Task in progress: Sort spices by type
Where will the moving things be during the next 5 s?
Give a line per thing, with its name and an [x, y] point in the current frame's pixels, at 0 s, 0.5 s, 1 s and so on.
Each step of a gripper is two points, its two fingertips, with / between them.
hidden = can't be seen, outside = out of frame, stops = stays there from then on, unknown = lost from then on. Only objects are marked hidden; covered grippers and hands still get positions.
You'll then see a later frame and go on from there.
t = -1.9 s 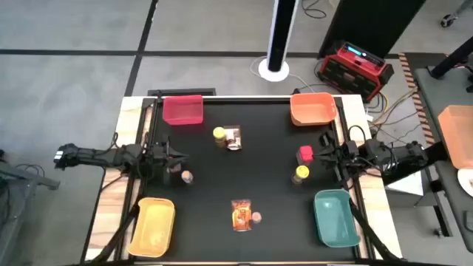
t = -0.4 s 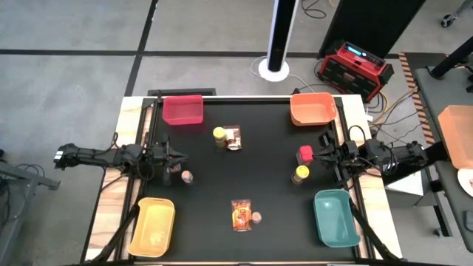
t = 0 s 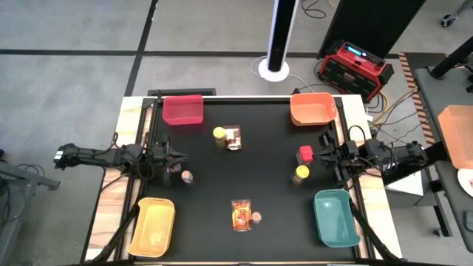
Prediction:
left gripper: [189, 156]/[189, 156] [189, 156]/[189, 156] [189, 156]/[189, 156] [189, 155]/[189, 155] [189, 153]/[189, 153] [191, 153]/[191, 153] [194, 152]/[194, 152] [197, 151]/[197, 151] [199, 151]/[199, 151] [202, 151]/[202, 151] [204, 151]/[204, 151]
right gripper: [312, 156]/[312, 156] [312, 156]/[312, 156] [312, 156]/[312, 156] [312, 151]/[312, 151] [311, 145]/[311, 145] [311, 143]/[311, 143] [308, 143]/[308, 143] [305, 144]/[305, 144] [305, 152]/[304, 150] [304, 159]/[302, 155] [304, 167]/[300, 160]

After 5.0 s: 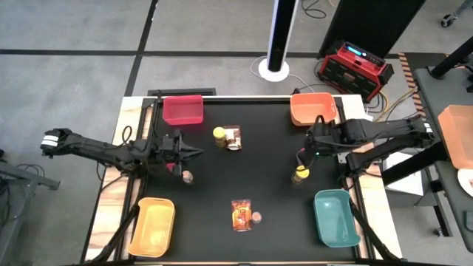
red-lidded spice container: [305, 156] hidden [305, 156] [304, 155] [303, 152] [302, 150] [296, 139] [291, 134] [285, 154] hidden hidden
right gripper: [304, 167]/[300, 160] [302, 163]/[297, 152] [304, 160]/[294, 146] [307, 159]/[293, 150] [307, 154]/[293, 149] [306, 149]/[293, 148] [302, 137]/[288, 138] [297, 132]/[284, 133] [296, 161]/[283, 164] [318, 195]/[306, 202] [337, 204]/[325, 210]

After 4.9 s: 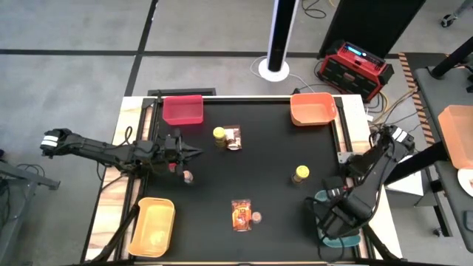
right gripper: [337, 204]/[325, 210] [337, 203]/[325, 209] [336, 202]/[325, 208] [336, 201]/[324, 207] [337, 200]/[323, 207] [340, 199]/[321, 209] [341, 199]/[318, 209] [341, 199]/[316, 210] [340, 200]/[314, 210] [338, 202]/[312, 211] [308, 202]/[296, 206]

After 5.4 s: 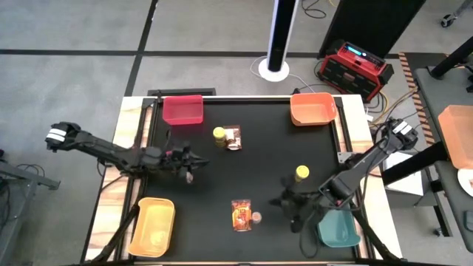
left gripper: [210, 161]/[210, 161] [219, 182]/[214, 176] [192, 211]/[199, 176] [177, 205]/[191, 170] [180, 200]/[190, 167] [183, 197]/[190, 167] [183, 196]/[191, 166] [184, 196]/[191, 167] [185, 197]/[192, 167] [187, 195]/[192, 171] [188, 190]/[192, 175]
right gripper: [270, 202]/[274, 199] [272, 190]/[273, 188] [273, 183]/[274, 181] stops

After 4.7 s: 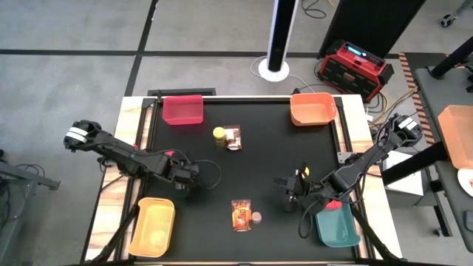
small clear shaker with pinkish top: hidden hidden [196, 195] [184, 214] hidden hidden hidden hidden hidden hidden [160, 214]
left gripper: [188, 194]/[192, 172] [188, 187]/[191, 177] [193, 201]/[199, 191] [178, 219]/[187, 212] [169, 219]/[178, 213] [159, 219]/[168, 213] [152, 219]/[162, 214] [154, 218]/[163, 213] [154, 217]/[164, 213] [150, 219]/[165, 211] [147, 219]/[166, 209]

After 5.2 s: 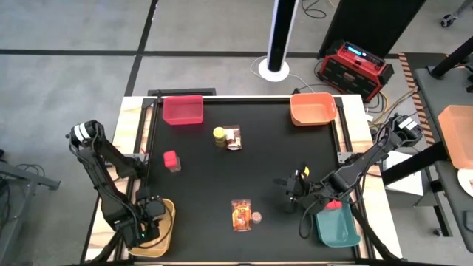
left gripper: [146, 219]/[166, 209] [143, 218]/[163, 208] [142, 210]/[162, 199] [156, 207]/[170, 192] [174, 206]/[182, 193] [183, 211]/[191, 195] [187, 210]/[195, 189] [194, 195]/[201, 172] [204, 175]/[209, 150] [214, 154]/[217, 128] [217, 149]/[219, 125]
right gripper: [273, 181]/[274, 180] [273, 181]/[274, 180] [271, 181]/[271, 180] [270, 177]/[270, 176] [270, 177]/[271, 175] [272, 173]/[272, 171] [271, 166]/[271, 165] [270, 165]/[271, 163] [270, 167]/[272, 163] stops

